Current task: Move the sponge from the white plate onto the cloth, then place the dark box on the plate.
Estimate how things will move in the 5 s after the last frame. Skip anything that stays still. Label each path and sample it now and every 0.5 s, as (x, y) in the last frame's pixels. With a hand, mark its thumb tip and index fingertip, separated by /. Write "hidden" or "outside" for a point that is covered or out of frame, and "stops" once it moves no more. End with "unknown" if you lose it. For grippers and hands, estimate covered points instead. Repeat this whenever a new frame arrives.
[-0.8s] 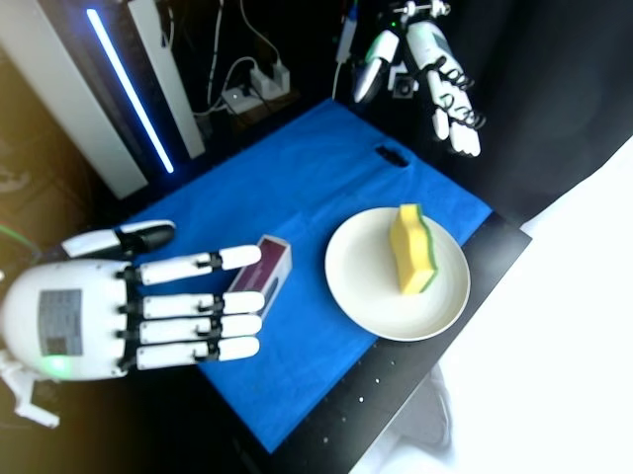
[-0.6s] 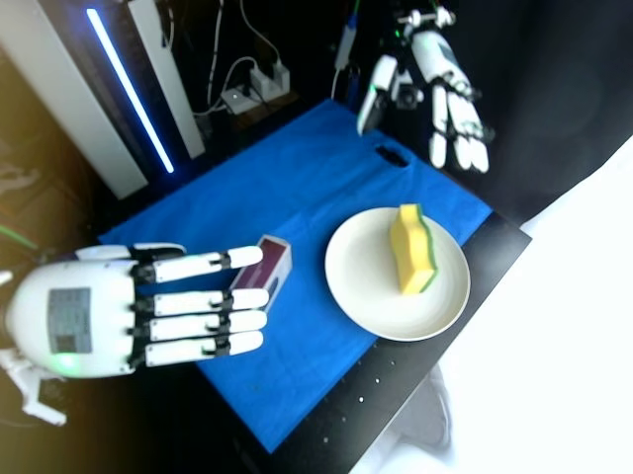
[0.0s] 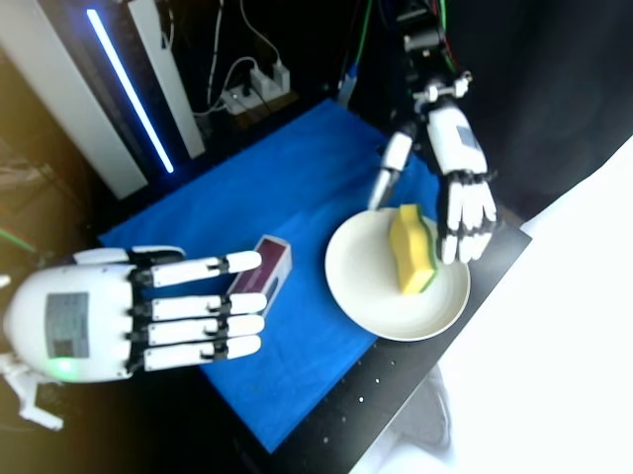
yellow and green sponge: (413, 249) (411, 245) (391, 205) (370, 165) (351, 159) (337, 158) stops
dark maroon and white box: (258, 281) (258, 281) (258, 281) (258, 281) (258, 281) (258, 281) (258, 281) (258, 281) (261, 255) (307, 207) (358, 197)
left robot hand: (184, 255)/(260, 259) (181, 246)/(258, 263) (181, 245)/(258, 263) (182, 244)/(257, 264) (183, 243)/(258, 259) (182, 239)/(260, 254) (191, 234)/(280, 252) (224, 251)/(307, 268) (230, 258)/(284, 270) (275, 222)/(331, 224) (313, 193)/(390, 193)
right robot hand: (372, 208)/(447, 262) (382, 215)/(439, 263) (377, 174)/(408, 219) (371, 133)/(378, 174) (353, 134)/(357, 169) (332, 131)/(352, 166) (309, 110)/(369, 146) (299, 94)/(367, 120) (303, 97)/(377, 121) (300, 93)/(376, 116) (298, 88)/(377, 107)

